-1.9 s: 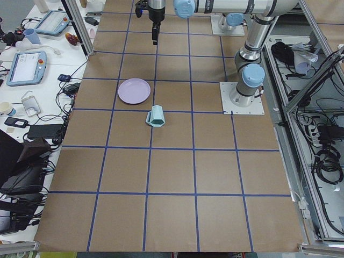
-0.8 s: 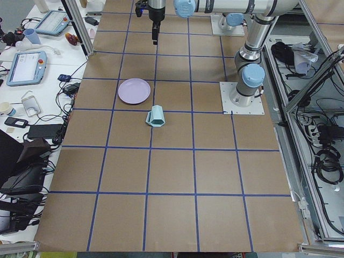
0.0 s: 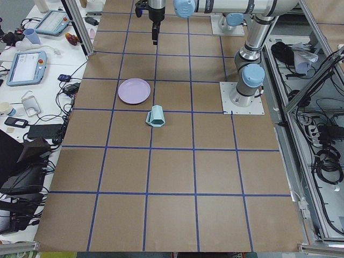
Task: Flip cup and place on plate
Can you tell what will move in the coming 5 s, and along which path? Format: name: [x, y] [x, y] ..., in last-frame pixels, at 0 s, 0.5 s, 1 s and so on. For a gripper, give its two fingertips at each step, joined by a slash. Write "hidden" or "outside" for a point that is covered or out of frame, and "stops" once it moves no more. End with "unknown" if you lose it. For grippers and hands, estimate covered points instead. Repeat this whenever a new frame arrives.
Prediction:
robot's left gripper: [155, 45]/[157, 35] [155, 46]/[157, 35] [155, 47]/[157, 36] [154, 52]/[156, 41] [156, 65]/[156, 53] [155, 80]/[155, 67] [157, 100]/[157, 86] [158, 118]/[158, 102] [154, 123]/[154, 106] [152, 127]/[153, 110] [153, 133]/[154, 117]

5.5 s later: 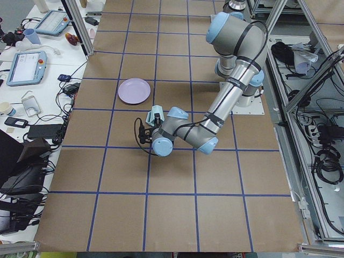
robot's left gripper: [158, 132]/[157, 117] [157, 129]/[156, 115] [158, 127]/[157, 113] [157, 125]/[158, 112] [156, 124]/[157, 111] [158, 122]/[158, 109] [159, 120]/[158, 108] [158, 118]/[158, 109] [158, 115]/[158, 111] stops

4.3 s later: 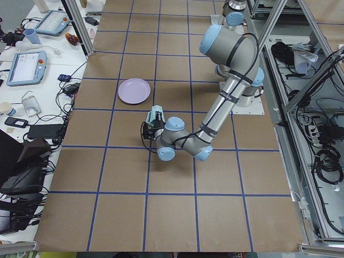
mint green faceted cup: [156, 116] [156, 115] [155, 115] [155, 114] [152, 113] [150, 112] [143, 103] [135, 93] [133, 89] [132, 87] [132, 84]
robot's left gripper: [158, 114]/[158, 112] [157, 113]/[157, 112] [157, 112]/[157, 111] [155, 109]/[155, 108] [154, 106]/[154, 105] [153, 107]/[154, 106] [145, 101]/[146, 100] [138, 90]/[138, 89] [138, 83]/[138, 82] stops

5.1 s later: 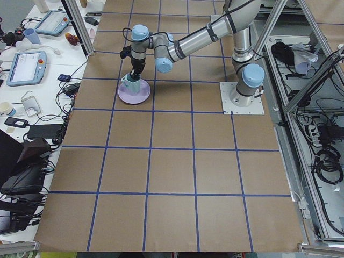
robot's left gripper: [137, 81]/[137, 80] [137, 83]/[138, 82] [137, 85]/[138, 84] [138, 86]/[139, 84] [135, 88]/[142, 80] [134, 86]/[142, 77] [135, 79]/[143, 71] [137, 70]/[145, 62] [139, 60]/[145, 51] [141, 52]/[144, 41] [147, 46]/[150, 36]

